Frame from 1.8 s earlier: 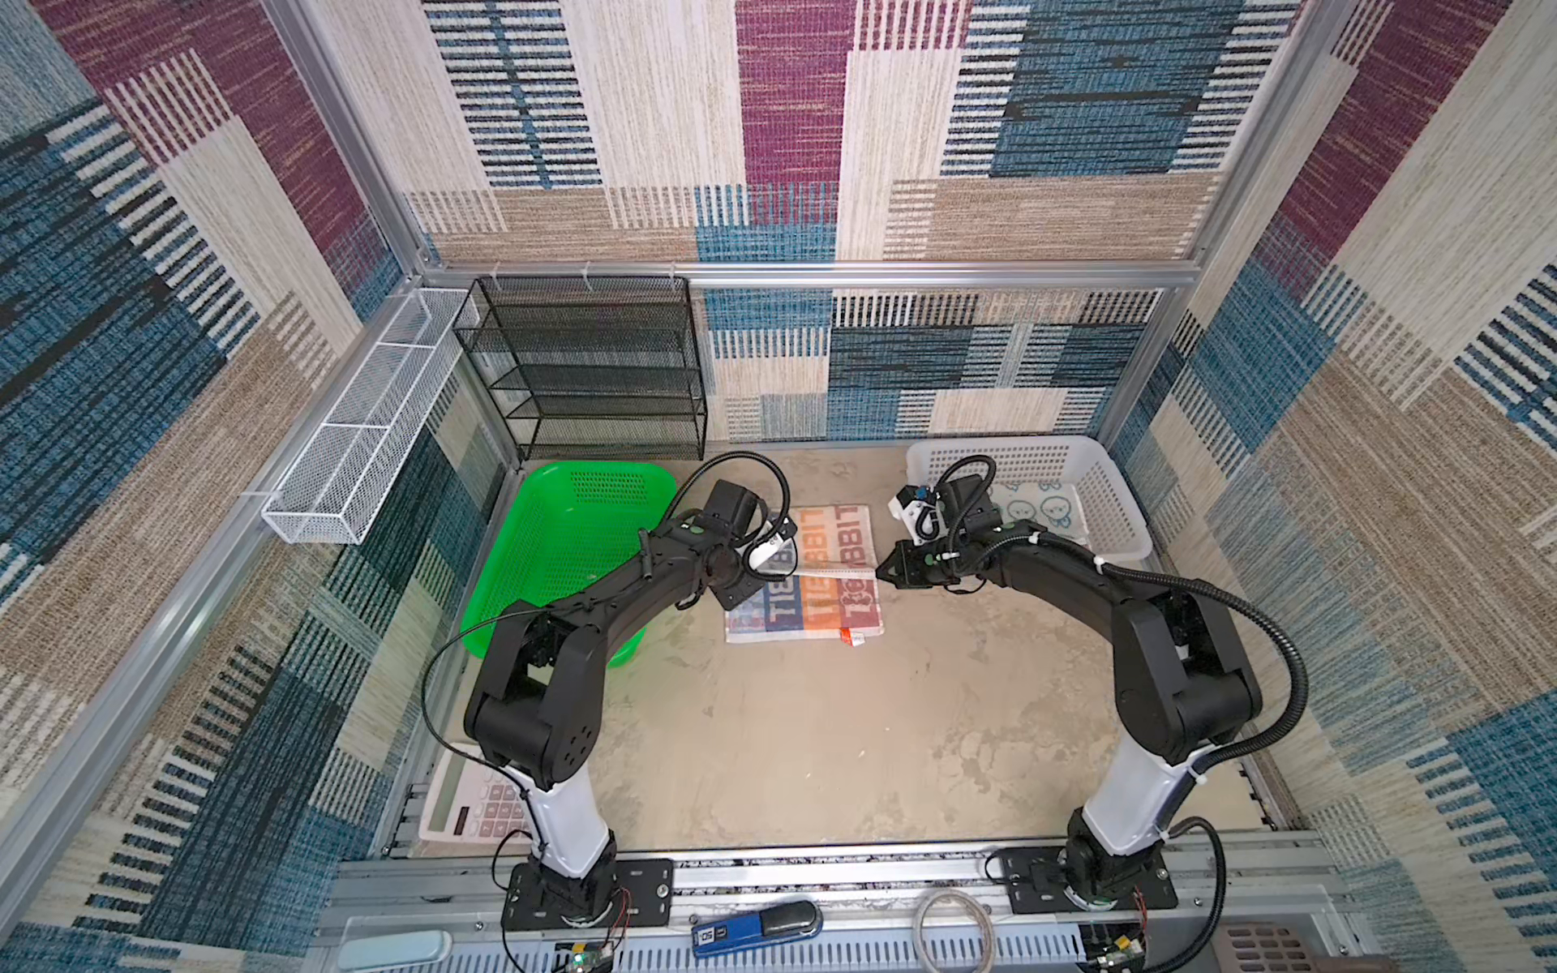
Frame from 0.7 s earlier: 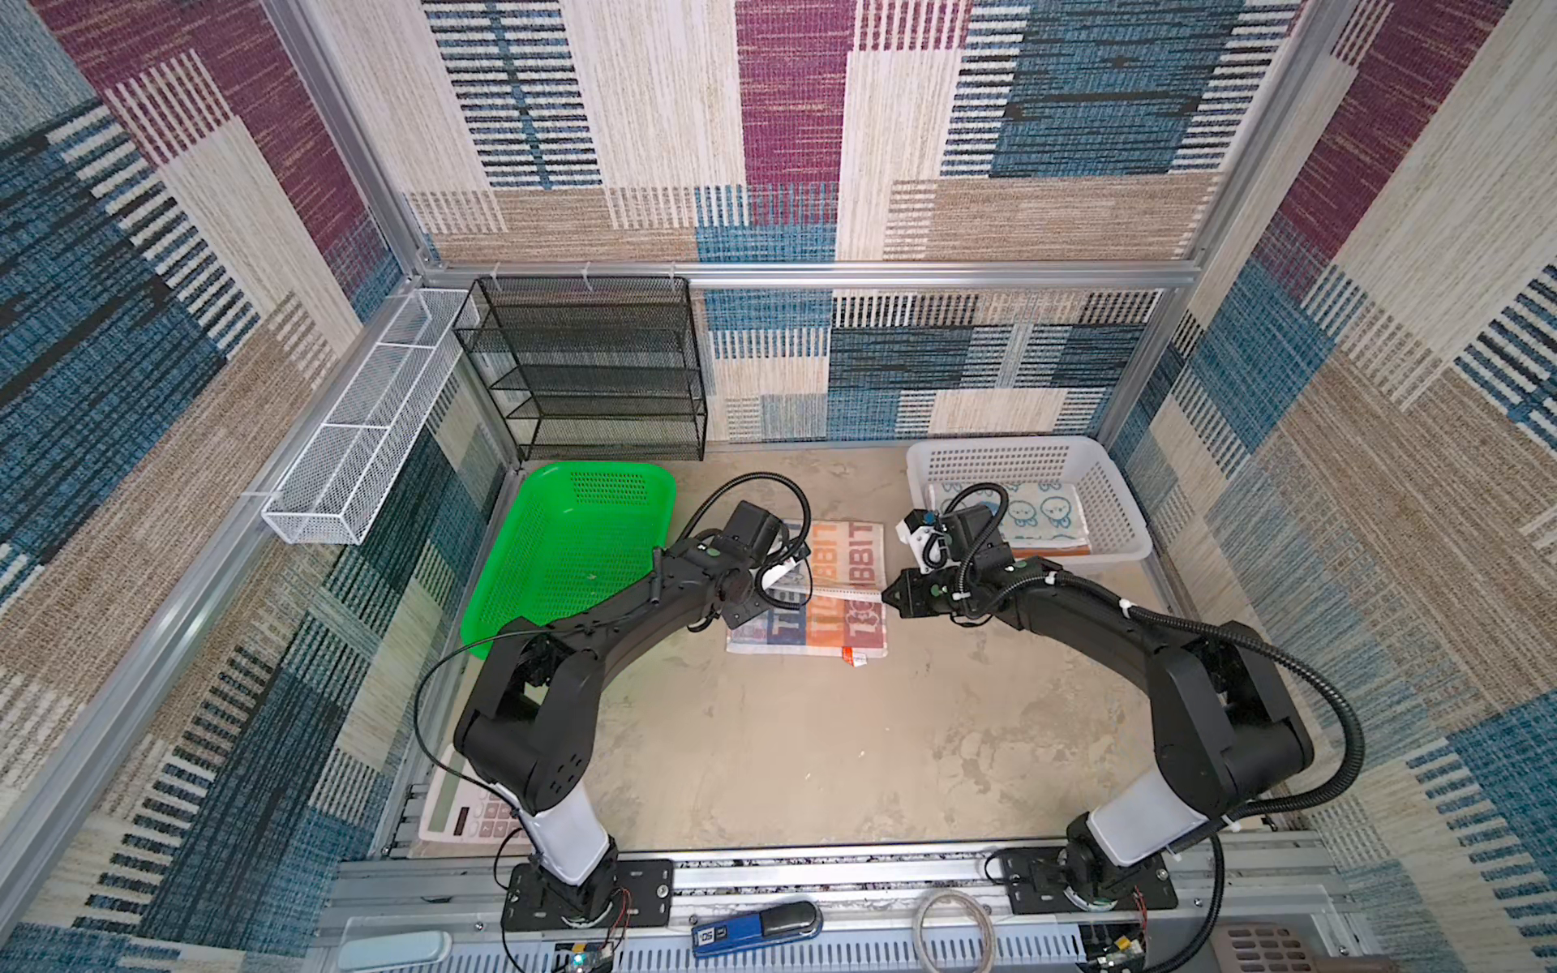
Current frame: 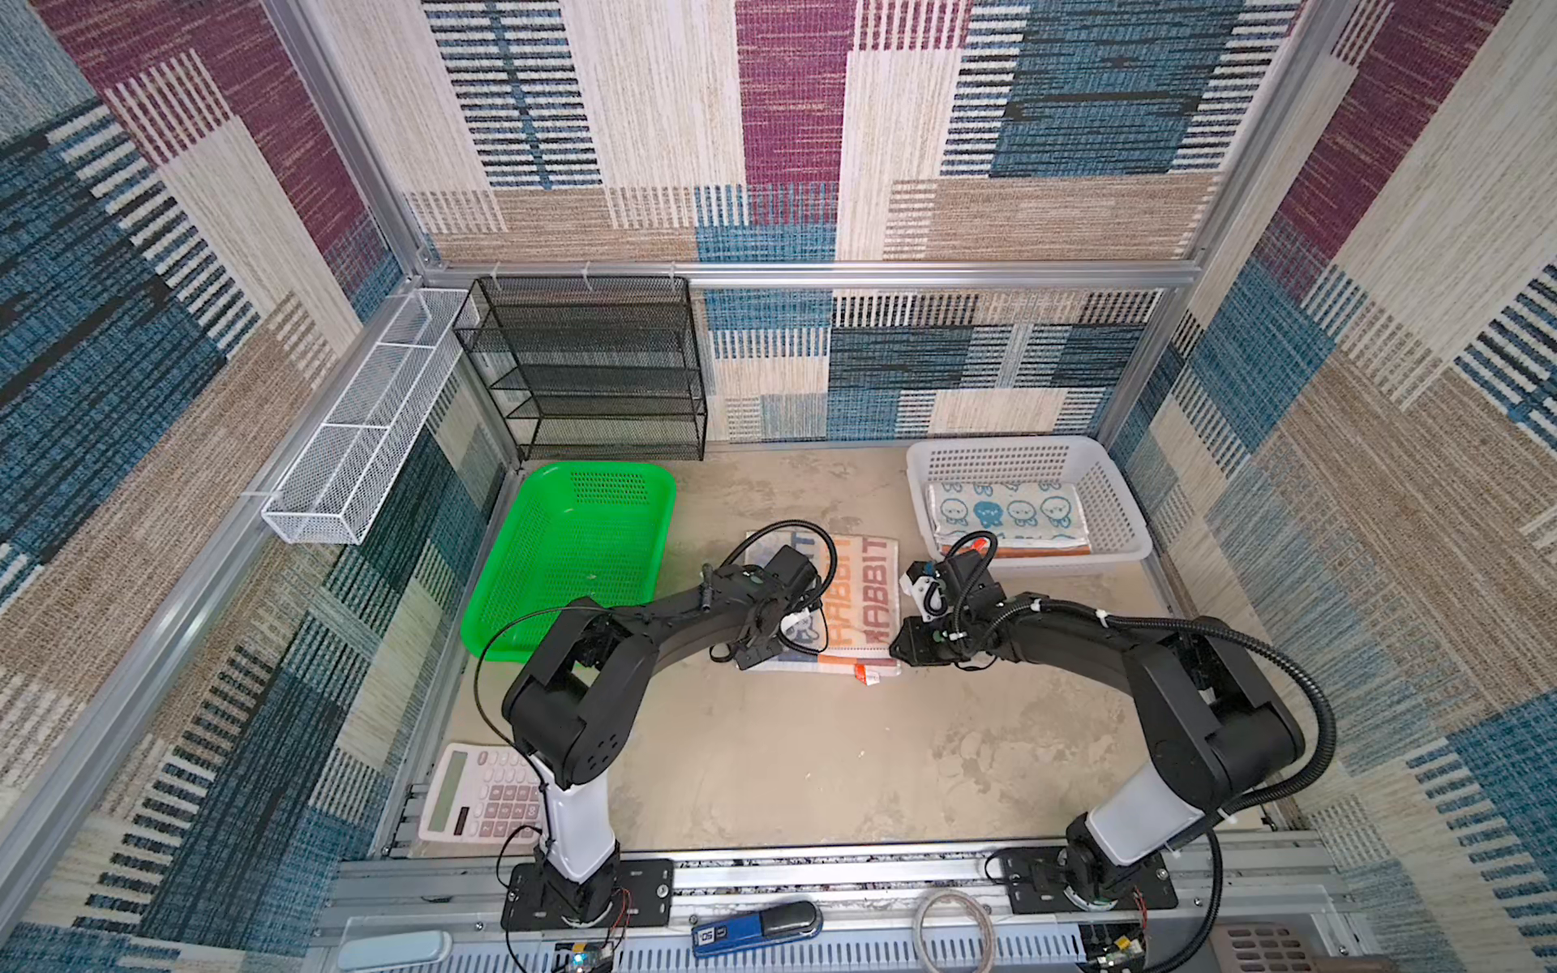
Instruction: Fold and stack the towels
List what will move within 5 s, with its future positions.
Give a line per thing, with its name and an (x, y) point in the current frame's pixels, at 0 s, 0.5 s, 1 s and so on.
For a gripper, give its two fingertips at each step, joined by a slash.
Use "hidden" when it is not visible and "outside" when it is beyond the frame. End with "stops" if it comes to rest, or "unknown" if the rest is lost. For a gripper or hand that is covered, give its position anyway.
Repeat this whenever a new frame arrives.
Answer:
robot's left gripper: (738, 629)/(743, 642) (691, 555)/(738, 590) (727, 622)/(789, 634) (732, 653)/(773, 646) (737, 650)/(759, 644) (739, 646)/(749, 644) (740, 639)/(747, 638) (741, 632)/(743, 632) (734, 629)/(751, 626) (733, 639)/(749, 636) (738, 637)/(740, 637)

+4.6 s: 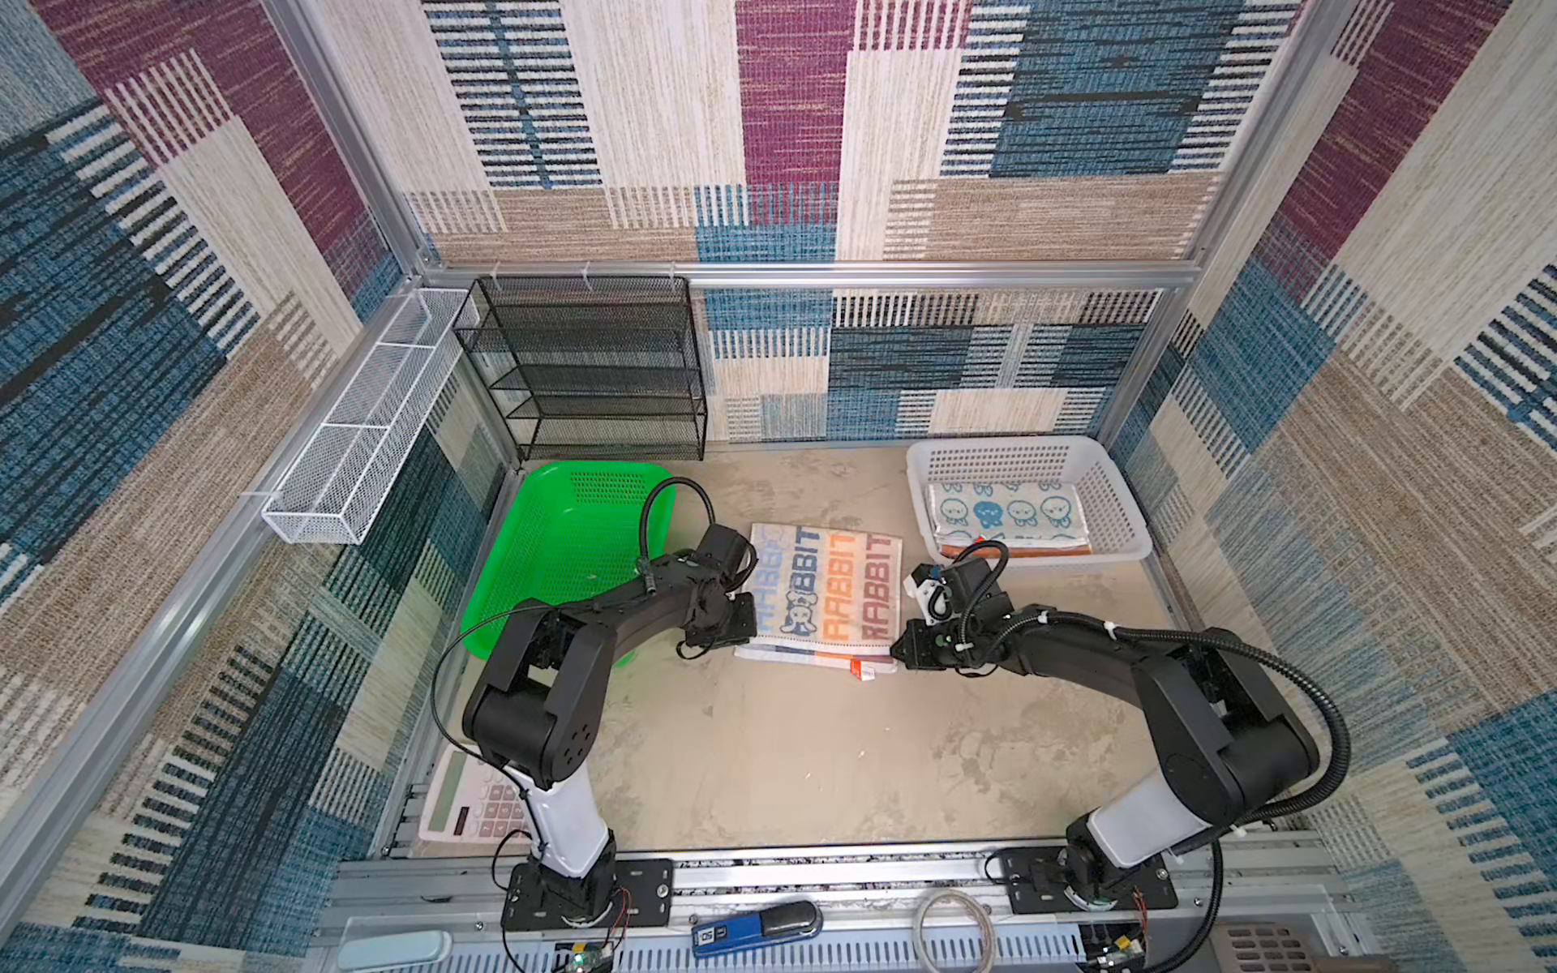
robot's left gripper: (731, 639)/(747, 636) (739, 637)/(740, 637) (739, 616)/(740, 616) (734, 621)/(735, 621) (732, 665)/(733, 665) (733, 627)/(734, 627) (726, 676)/(741, 674) (736, 556)/(788, 541) (737, 576)/(784, 557) (730, 543)/(780, 529) (716, 564)/(759, 555)
robot's right gripper: (891, 653)/(893, 653) (890, 655)/(893, 655) (888, 642)/(891, 642) (890, 640)/(893, 640) (889, 677)/(891, 677) (886, 640)/(889, 639) (881, 674)/(899, 674) (843, 559)/(889, 560) (832, 560)/(874, 563) (847, 561)/(882, 560) (859, 556)/(880, 555)

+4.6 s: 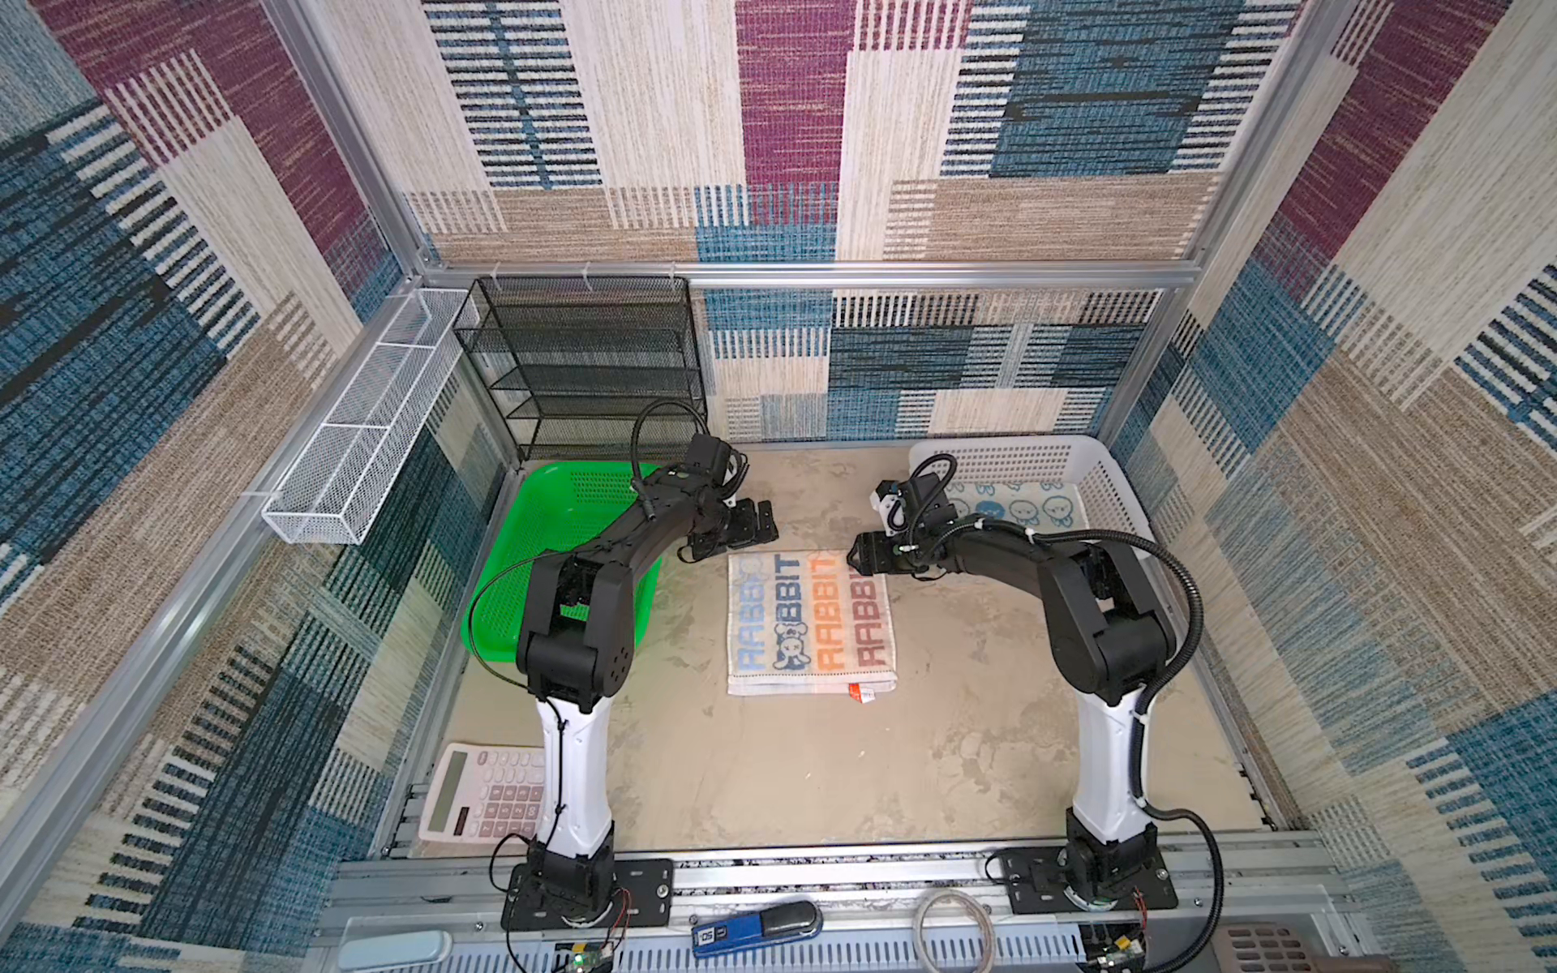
RABBIT print towel: (810, 625) (809, 625) (808, 625) (809, 634) (811, 649) (813, 669) stops
robot's left gripper: (727, 548)/(777, 535) (718, 565)/(756, 557) (735, 563)/(744, 561) (732, 552)/(734, 552) (734, 585)/(735, 585) (734, 641)/(735, 641) (714, 633)/(768, 630) (742, 628)/(791, 615) (743, 646)/(791, 633) (751, 659)/(796, 641) (755, 650)/(802, 635)
robot's right gripper: (849, 560)/(883, 559) (860, 556)/(878, 555) (868, 557)/(869, 557) (872, 543)/(874, 543) (886, 589)/(888, 588) (891, 659)/(893, 659) (874, 660)/(904, 659) (858, 670)/(896, 670) (852, 691)/(889, 686) (844, 681)/(882, 678) (869, 686)/(915, 683)

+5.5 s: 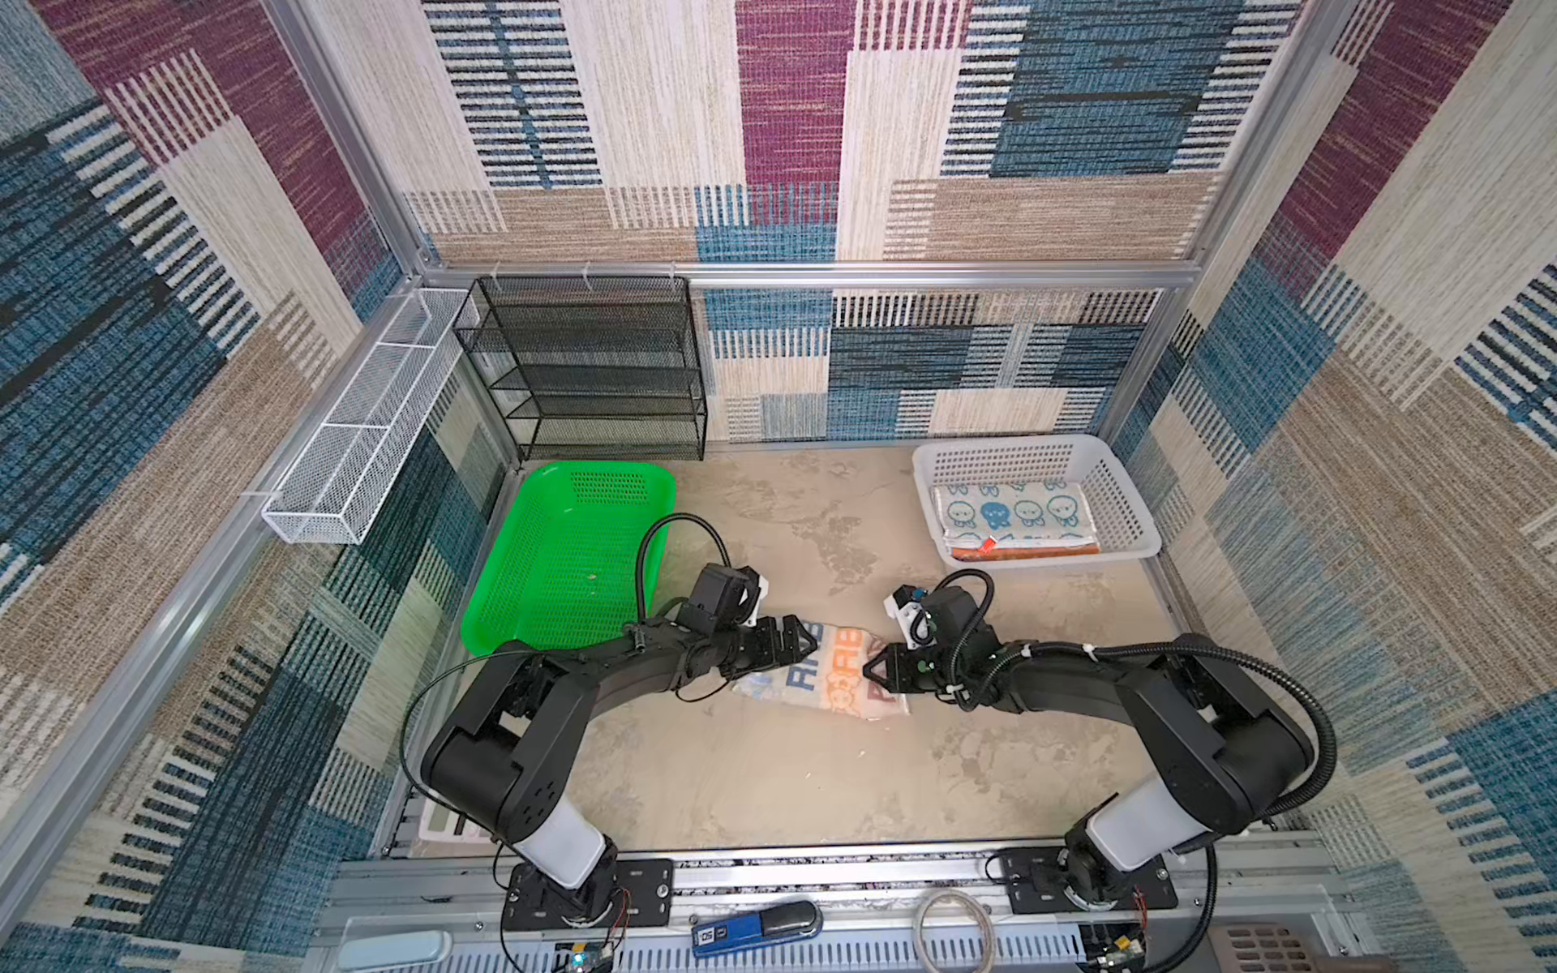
RABBIT print towel: (825, 669) (872, 559) (924, 510) (966, 509) (1000, 513) (1012, 511) stops
green plastic basket: (572, 559) (572, 559) (572, 559) (572, 559) (572, 559) (572, 559) (572, 559) (572, 559) (572, 559) (599, 559) (728, 561)
robot's left gripper: (768, 662)/(814, 649) (799, 560)/(848, 549) (823, 521)/(872, 513) (831, 509)/(880, 502) (825, 525)/(874, 519) (821, 534)/(870, 528) (816, 531)/(866, 526) (731, 515)/(790, 524) (571, 591)/(638, 572) (660, 576)/(714, 560) (798, 557)/(849, 553)
robot's right gripper: (863, 672)/(871, 672) (886, 518)/(889, 519) (970, 502)/(973, 502) (1009, 502)/(1012, 502) (1030, 505)/(1033, 505) (1048, 503)/(1051, 503) (1037, 493)/(1085, 494) (1038, 466)/(1096, 474) (993, 532)/(1050, 549) (977, 531)/(1033, 546) (981, 536)/(1038, 552)

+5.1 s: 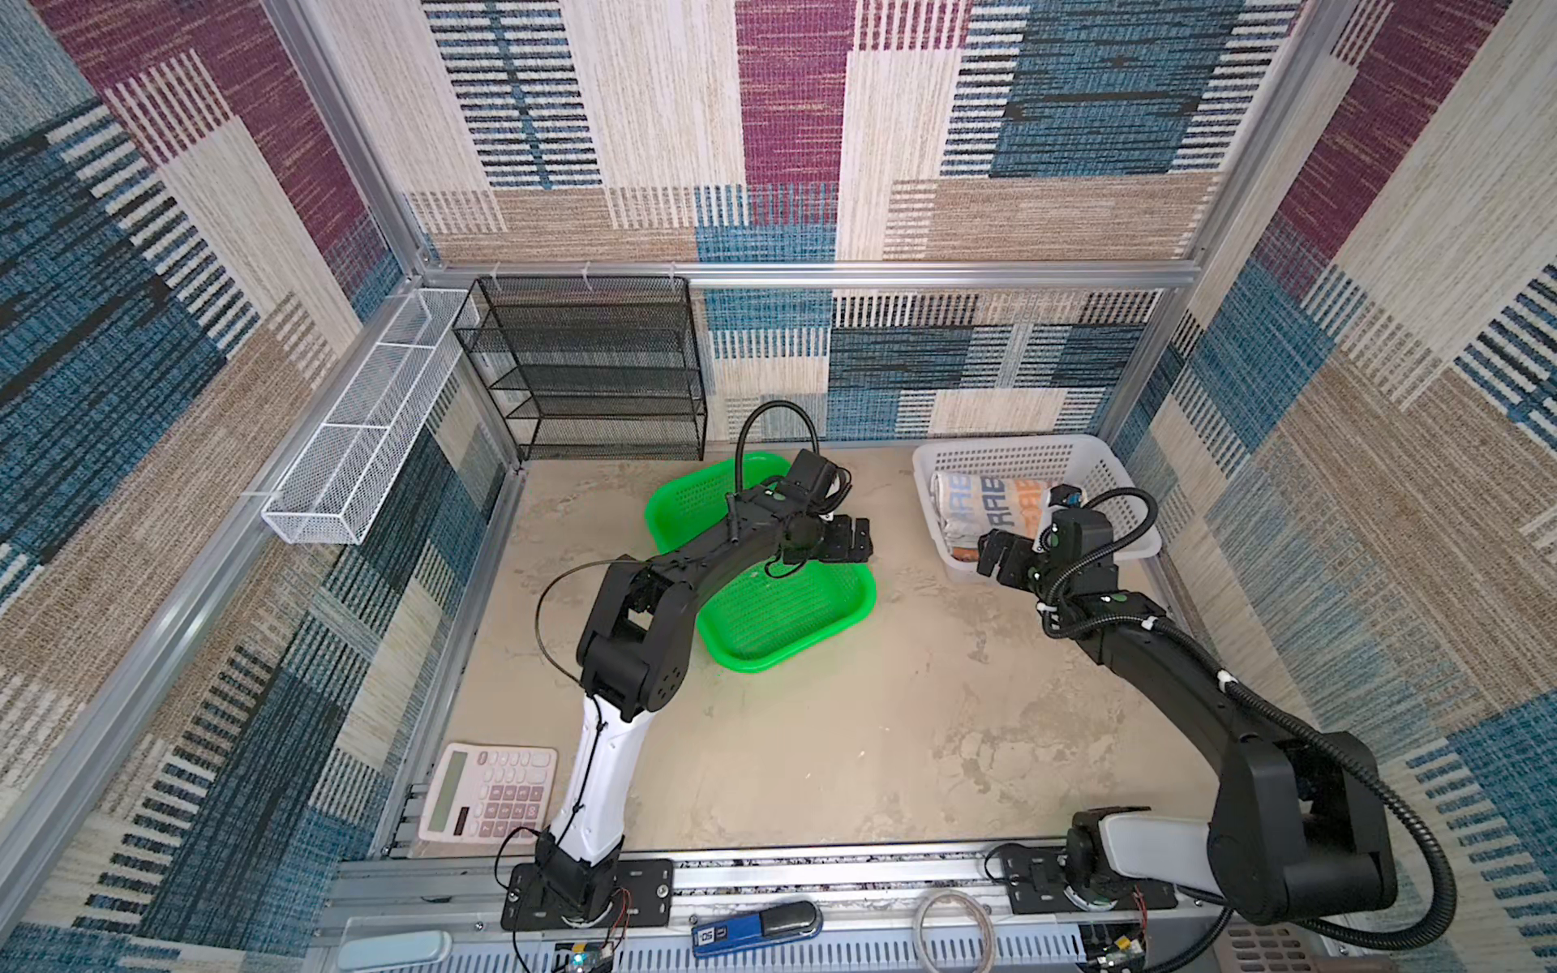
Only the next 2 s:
robot's left gripper: (817, 551)/(869, 549) (685, 529)/(749, 533) (558, 617)/(621, 603) (578, 584)/(638, 577) (584, 587)/(643, 582)
robot's right gripper: (981, 540)/(1038, 556) (996, 560)/(1055, 576) (1012, 568)/(1076, 579) (1019, 568)/(1083, 577) (1014, 561)/(1078, 567)

